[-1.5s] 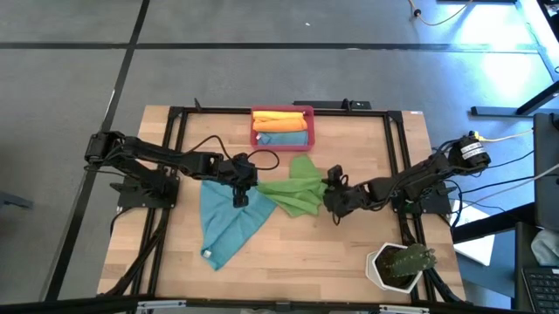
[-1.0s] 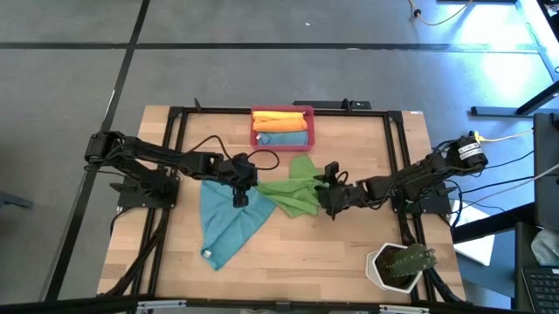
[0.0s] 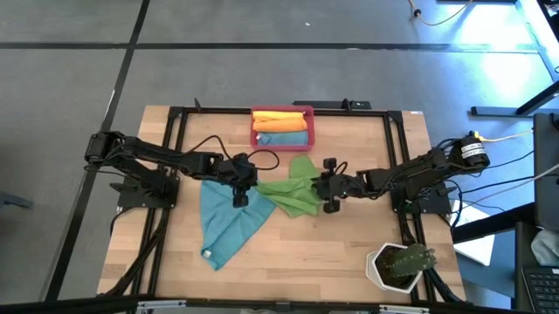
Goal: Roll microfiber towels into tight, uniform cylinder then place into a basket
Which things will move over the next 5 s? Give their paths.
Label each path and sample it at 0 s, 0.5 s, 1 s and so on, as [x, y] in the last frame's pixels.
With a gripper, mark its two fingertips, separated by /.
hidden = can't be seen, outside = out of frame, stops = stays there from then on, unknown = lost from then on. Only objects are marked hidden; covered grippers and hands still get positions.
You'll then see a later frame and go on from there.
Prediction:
green microfiber towel: [296, 188] [295, 188] [294, 188] [302, 184] [324, 172] [346, 160] [353, 158] [338, 168] [335, 171] stops
robot's left gripper: [257, 185]/[257, 185] [257, 185]/[257, 185] [257, 185]/[257, 185] [261, 176]/[261, 176] [267, 131]/[267, 131] [260, 106]/[260, 106] [269, 123]/[269, 123] [298, 147]/[297, 152] [313, 167]/[310, 178] [318, 164]/[318, 175] [318, 169]/[318, 174]
robot's right gripper: [311, 185]/[311, 180] [310, 192]/[308, 183] [304, 192]/[303, 188] [302, 177]/[302, 177] [343, 136]/[343, 136] [370, 120]/[370, 120] [367, 123]/[367, 123] [358, 138]/[358, 138] [343, 150]/[343, 150] stops

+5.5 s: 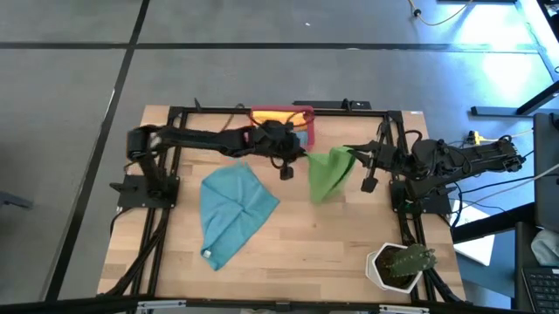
green microfiber towel: [329, 172] [322, 151] [316, 147] [314, 162] [309, 183] [309, 193] [314, 193] [317, 194] [319, 197] stops
robot's left gripper: [309, 155]/[309, 155] [283, 123]/[283, 123] [272, 109]/[272, 109] [268, 132]/[268, 132] [265, 152]/[265, 152] [271, 154]/[271, 154] [275, 149]/[275, 149] [278, 176]/[278, 176] [282, 199]/[282, 199] [291, 211]/[291, 211] [292, 215]/[289, 220]
robot's right gripper: [343, 148]/[343, 147] [350, 135]/[350, 135] [350, 125]/[350, 125] [343, 144]/[344, 144] [348, 162]/[348, 162] [343, 158]/[343, 158] [342, 154]/[342, 154] [340, 159]/[340, 159] [339, 176]/[339, 176] [339, 179]/[339, 179] [342, 198]/[342, 193]

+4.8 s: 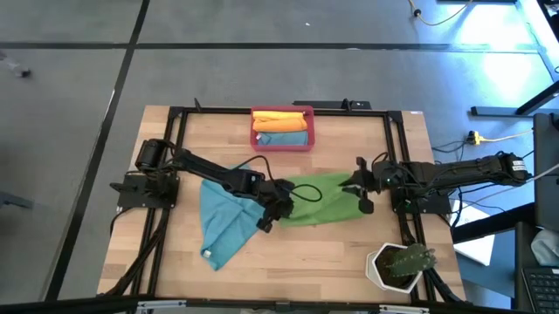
robot's left gripper: [291, 214]/[289, 217] [292, 211]/[290, 216] [293, 198]/[291, 203] [292, 198]/[290, 203] [300, 195]/[298, 200] [310, 186]/[309, 191] [311, 188]/[309, 194] [310, 190]/[308, 195] [293, 191]/[292, 196] [284, 191]/[283, 195] [277, 193]/[277, 198]
robot's right gripper: [339, 190]/[339, 186] [344, 204]/[343, 199] [344, 209]/[343, 202] [352, 223]/[348, 213] [341, 205]/[340, 193] [338, 198]/[338, 188] [338, 195]/[338, 185] [337, 195]/[338, 185] [340, 200]/[340, 191] [342, 205]/[343, 202] [349, 202]/[350, 200]

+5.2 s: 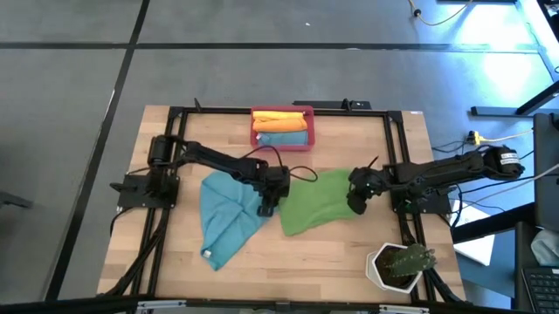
green microfiber towel: [317, 200] [305, 199] [304, 199] [303, 199] [302, 196] [302, 189] [303, 188] [304, 189] [305, 191] [306, 193] [306, 196]
blue microfiber towel: [232, 213] [231, 214] [231, 214] [222, 214] [211, 210] stops
robot's left gripper: [277, 201]/[276, 205] [264, 204]/[263, 209] [259, 203]/[258, 208] [232, 213]/[231, 218] [237, 192]/[238, 198] [263, 199]/[262, 205] [271, 191]/[270, 196] [283, 173]/[282, 178] [277, 181]/[276, 186] [274, 192]/[274, 196] [279, 213]/[277, 217]
robot's right gripper: [349, 197]/[350, 196] [348, 183]/[349, 181] [342, 180]/[343, 178] [337, 197]/[338, 194] [339, 194]/[340, 192] [339, 177]/[340, 175] [331, 174]/[333, 171] [330, 177]/[332, 174] [329, 179]/[330, 177] [343, 173]/[345, 171] [343, 170]/[345, 168]

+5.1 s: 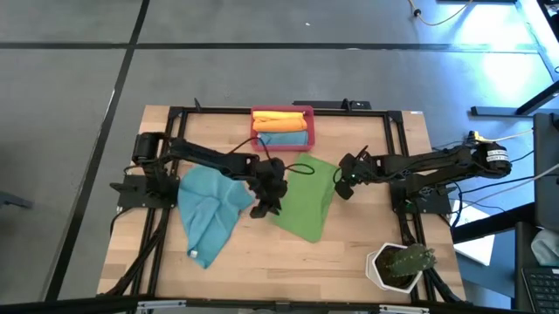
robot's left gripper: [280, 211]/[278, 215] [298, 203]/[296, 208] [301, 202]/[299, 207] [296, 206]/[294, 211] [279, 207]/[276, 212] [266, 216]/[264, 221] [271, 216]/[268, 220] [272, 215]/[267, 220] [272, 212]/[266, 217] [276, 214]/[270, 219] [273, 218]/[272, 219]
robot's right gripper: [341, 175]/[343, 173] [326, 205]/[327, 203] [316, 206]/[317, 203] [317, 214]/[317, 210] [319, 221]/[318, 212] [315, 219]/[314, 209] stops

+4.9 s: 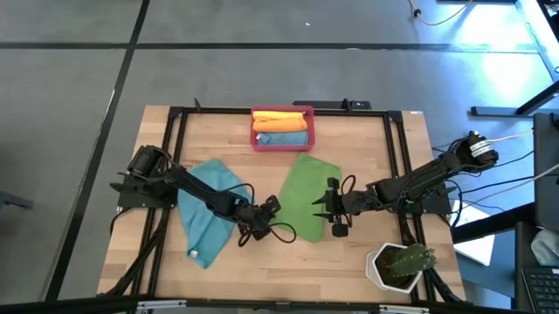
robot's left gripper: [274, 217]/[271, 219] [273, 220]/[273, 220] [278, 220]/[278, 220] [283, 212]/[283, 212] [288, 199]/[288, 199] [284, 194]/[284, 194] [284, 193]/[284, 193] stops
robot's right gripper: [314, 215]/[313, 205] [316, 223]/[313, 213] [315, 230]/[311, 219] [307, 226]/[305, 209] [297, 222]/[297, 205] [315, 226]/[315, 210] [312, 231]/[313, 214] [315, 226]/[316, 215] [317, 227]/[317, 224] [318, 238]/[319, 224] [312, 231]/[315, 216]

